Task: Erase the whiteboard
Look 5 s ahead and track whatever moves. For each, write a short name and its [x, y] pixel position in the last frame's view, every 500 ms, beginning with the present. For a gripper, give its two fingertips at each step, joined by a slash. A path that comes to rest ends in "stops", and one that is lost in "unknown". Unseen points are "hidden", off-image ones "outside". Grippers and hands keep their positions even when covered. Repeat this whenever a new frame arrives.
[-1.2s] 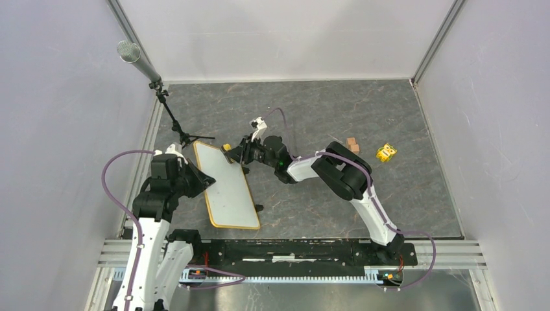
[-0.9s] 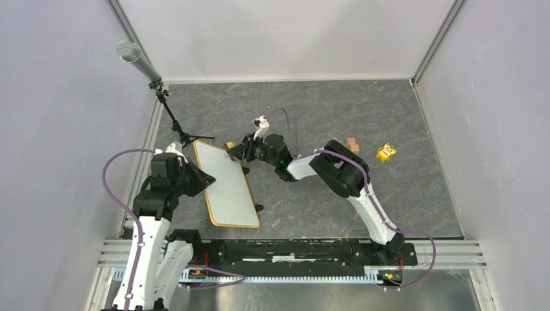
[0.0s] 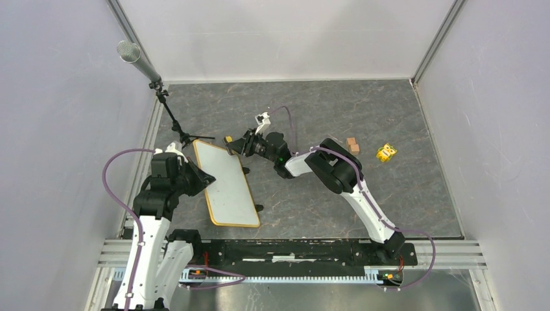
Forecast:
yellow bone-shaped eraser: [229, 144] [230, 150] [235, 162] [237, 170] [235, 180] [227, 188] [225, 191] [233, 191] [236, 197] [236, 201] [241, 179]
robot's right gripper: [227, 144]/[230, 144] [229, 151]/[232, 150] [232, 161]/[235, 160] [233, 168]/[236, 167] [239, 180]/[241, 179] [225, 193]/[227, 190] [223, 191]/[226, 186] [229, 194]/[231, 190] [227, 214]/[228, 208] [236, 201]/[239, 196] [240, 175]/[243, 173]

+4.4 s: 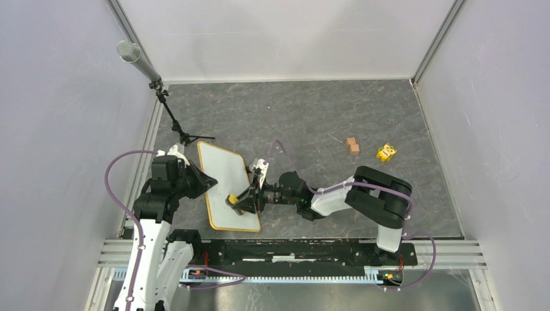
yellow bone-shaped eraser: [235, 204] [240, 182] [237, 174] [231, 175] [238, 168] [235, 165] [259, 173] [293, 184] [320, 191] [326, 198] [328, 201]
robot's left gripper: [215, 182]/[216, 181] [215, 181]/[216, 181] [215, 181]/[215, 181] [215, 181]/[216, 181] [214, 180]/[215, 179] [214, 180]/[214, 179] [211, 185]/[216, 181] [201, 190]/[220, 177] [189, 179]/[211, 167] [203, 137]/[224, 144] [195, 113]/[211, 133]
robot's right gripper: [233, 205]/[235, 200] [239, 178]/[242, 175] [240, 173]/[243, 171] [230, 175]/[232, 172] [236, 168]/[238, 166] [233, 165]/[235, 163] [243, 168]/[245, 165] [289, 184]/[293, 181] [320, 192]/[325, 190] [320, 185]/[341, 173] [394, 142]/[428, 132]

